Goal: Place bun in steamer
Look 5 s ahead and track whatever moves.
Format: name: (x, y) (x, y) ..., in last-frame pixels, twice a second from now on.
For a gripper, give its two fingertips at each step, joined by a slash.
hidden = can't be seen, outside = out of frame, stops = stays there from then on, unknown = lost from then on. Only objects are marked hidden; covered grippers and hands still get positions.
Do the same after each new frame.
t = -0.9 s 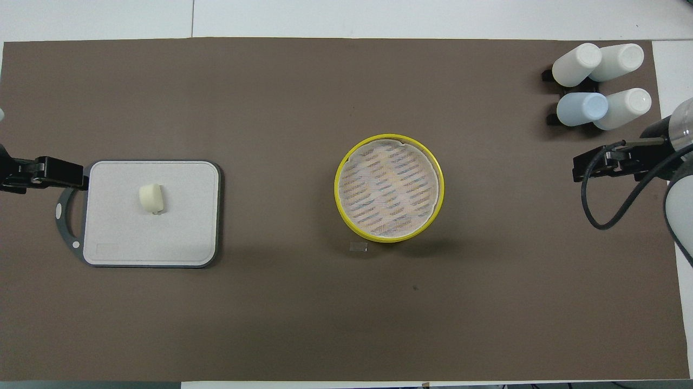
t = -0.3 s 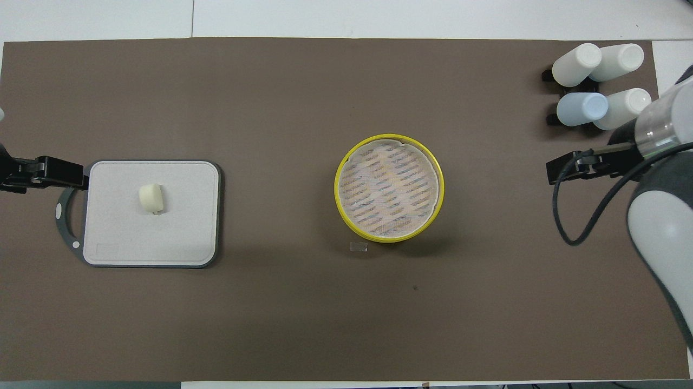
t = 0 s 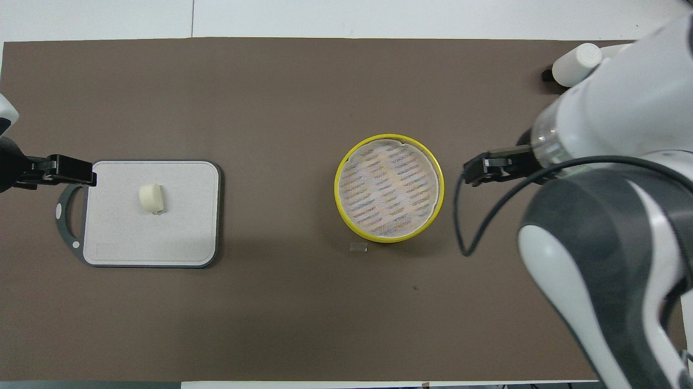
pale bun: (152, 198) (152, 198) (152, 198) (152, 198) (151, 197) (154, 193) (198, 177) (276, 171) hidden hidden hidden
yellow-rimmed steamer lid: (389, 188) hidden (389, 188) (389, 188) (388, 188) (387, 190) hidden (603, 159) (625, 178) (627, 189) (621, 184)
robot's left gripper: (91, 178)/(35, 182) (144, 187)/(100, 191) (161, 193)/(122, 201) (166, 190)/(132, 197) (162, 192)/(147, 195) (155, 185)/(140, 188) (178, 166)/(163, 170) (282, 154)/(266, 160) (369, 179)/(354, 183) (379, 181)/(365, 185) (389, 182)/(357, 189)
robot's right gripper: (526, 175)/(469, 179) (375, 175)/(326, 173) (349, 197)/(305, 199) (350, 210)/(309, 215) (344, 213)/(328, 215) (342, 211)/(337, 212) (400, 194)/(396, 196) (524, 183)/(519, 184) (591, 200)/(586, 201) (585, 211)/(581, 212) (583, 210)/(579, 212)

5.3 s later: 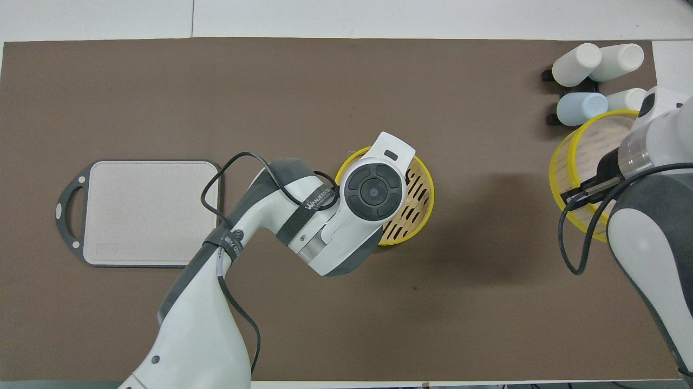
yellow-rimmed steamer lid: (616, 178) hidden hidden (392, 184) (386, 189) stops
robot's left gripper: (389, 177)/(350, 187) (301, 148)/(256, 164) (157, 141)/(104, 152) (111, 167)/(56, 173) (107, 179)/(51, 183) stops
robot's right gripper: (574, 200)/(569, 202) (501, 185)/(496, 187) (363, 188)/(359, 189) (338, 195)/(334, 196) (338, 198)/(335, 199) (335, 203)/(331, 204) (338, 203)/(323, 206) (406, 176)/(361, 176) (561, 174)/(505, 173) (614, 177)/(555, 173) (638, 169)/(578, 162)

